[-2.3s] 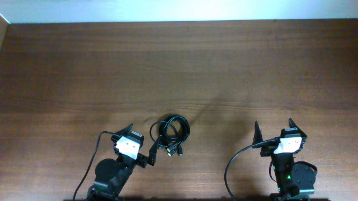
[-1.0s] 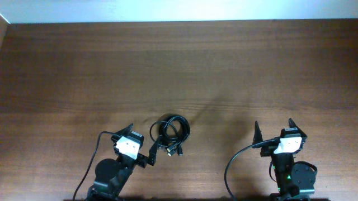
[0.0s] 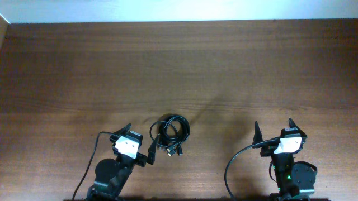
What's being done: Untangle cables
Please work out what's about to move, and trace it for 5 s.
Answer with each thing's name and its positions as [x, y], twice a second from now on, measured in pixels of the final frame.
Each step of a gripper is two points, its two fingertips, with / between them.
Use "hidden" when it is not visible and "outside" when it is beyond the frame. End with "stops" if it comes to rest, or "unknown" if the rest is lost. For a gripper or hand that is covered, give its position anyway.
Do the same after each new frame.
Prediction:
tangled black cables: [172, 133] [172, 133] [172, 133] [172, 133] [172, 133] [172, 132] [175, 110] [188, 96] [208, 109] [215, 108] [221, 107]
robot's left gripper: [131, 125]/[157, 136] [122, 127]/[149, 135] [121, 130]/[148, 137] [118, 122]/[147, 131] [148, 107]/[168, 124] [162, 114]/[175, 125] [170, 98]/[171, 98] [189, 79]/[190, 80] [215, 93]/[215, 94] [224, 95]/[224, 96] [225, 91]/[225, 92]
robot's right gripper: [257, 122]/[288, 119] [257, 122]/[288, 119] [257, 122]/[288, 119] [257, 122]/[288, 119] [257, 122]/[288, 119] [257, 122]/[288, 119] [257, 122]/[288, 119] [258, 127]/[289, 124] [238, 130]/[257, 116] [232, 118]/[241, 112] [233, 114]/[238, 111]

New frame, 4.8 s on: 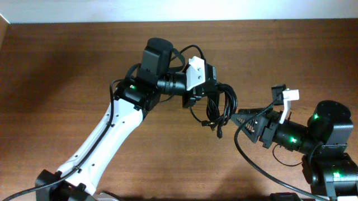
tangled black cables: [219, 107] [223, 109] [244, 103] [250, 101] [251, 99] [244, 93] [219, 80] [224, 78] [237, 79] [229, 71] [220, 66]
robot's left gripper: [223, 89]/[223, 89] [228, 94]/[228, 94] [221, 82]/[233, 106] [228, 94]/[245, 102] [240, 101]/[247, 105] [232, 96]/[232, 96] [203, 82]/[203, 82] [216, 75]/[216, 75] [230, 76]/[230, 76] [212, 63]/[213, 63] [193, 62]/[193, 62]
robot's right gripper: [232, 116]/[238, 112] [235, 111]/[235, 110] [252, 98]/[252, 98] [255, 94]/[255, 94] [253, 94]/[254, 94] [242, 95]/[242, 95] [241, 96]/[241, 96] [237, 91]/[245, 88] [236, 79]/[239, 80] [234, 76]/[234, 76] [234, 81]/[234, 81]

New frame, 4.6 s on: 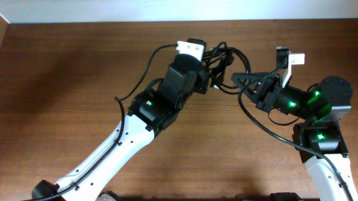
tangled black cables: [223, 66] [219, 66] [212, 74] [215, 82] [223, 86] [226, 80] [228, 84] [229, 89] [229, 93] [229, 97] [229, 97]
robot's left gripper: [202, 62]/[203, 62] [190, 58]/[190, 58] [184, 53]/[184, 53] [206, 63]/[206, 63] [216, 67]/[216, 67] [219, 63]/[219, 63] [209, 70]/[209, 70] [193, 68]/[193, 68] [183, 55]/[183, 55] [219, 78]/[219, 78] [220, 88]/[220, 89]
robot's right gripper: [233, 76]/[233, 76] [235, 83]/[235, 83] [235, 83]/[239, 87] [239, 74]/[240, 76] [237, 74]/[236, 79] [236, 78]/[236, 78] [240, 69]/[240, 69] [236, 74]/[236, 74] [237, 77]/[244, 76] [241, 97]/[247, 74] [243, 88]/[243, 87]

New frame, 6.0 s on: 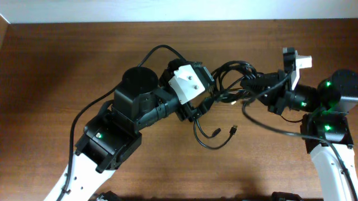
tangled black cables: [229, 97] [229, 106] [226, 103] [225, 97] [233, 94] [241, 90] [247, 88] [252, 88] [263, 97] [265, 97] [257, 97]
robot's left gripper: [201, 65]/[219, 93] [220, 69]/[231, 92] [222, 77]/[223, 78] [221, 76]/[222, 78] [234, 56]/[234, 58] [228, 55]/[229, 57] [238, 60]/[239, 61] [245, 66]/[246, 68] [259, 85]/[260, 87] [263, 98]/[263, 100] [240, 94]/[240, 96]
robot's right gripper: [242, 82]/[242, 81] [241, 92]/[241, 92] [252, 83]/[259, 64] [263, 82]/[269, 67] [252, 92]/[254, 76] [274, 79]/[281, 66] [268, 83]/[274, 65] [269, 76]/[278, 60] [270, 72]/[278, 59] [274, 59]/[289, 51] [318, 53]/[338, 55]

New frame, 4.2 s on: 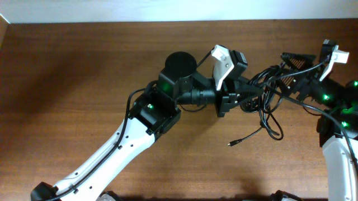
tangled black cables: [265, 96] [265, 98] [252, 96] [250, 95] [248, 93] [247, 92] [247, 98] [250, 97] [256, 89] stops
robot's left gripper: [262, 91]/[263, 92] [257, 96]/[257, 98] [236, 92]/[235, 93] [227, 76]/[227, 78] [224, 74]/[225, 76] [240, 89]/[240, 91] [240, 88]/[240, 89] [225, 63]/[235, 91] [226, 76]/[241, 102] [231, 71]/[249, 93] [228, 69]/[248, 88]
robot's right gripper: [271, 67]/[282, 55] [287, 56]/[305, 50] [317, 54]/[335, 55] [297, 79]/[304, 67] [267, 87]/[266, 72] [249, 91]/[247, 74] [240, 88]/[239, 81] [246, 81]/[246, 81] [254, 69]/[254, 69] [254, 69]/[254, 69] [253, 73]/[253, 73]

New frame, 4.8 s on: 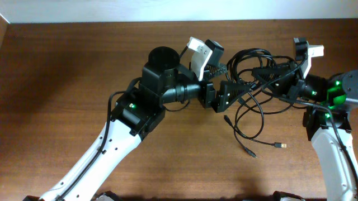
robot's left gripper: [228, 68]/[248, 88] [236, 73]/[242, 78] [243, 72]/[243, 72] [239, 73]/[241, 73] [234, 70]/[238, 68] [234, 79]/[247, 92] [242, 76]/[245, 78] [223, 68]/[225, 69] [213, 72]/[228, 84] [231, 80]/[244, 96] [244, 81]/[252, 89]

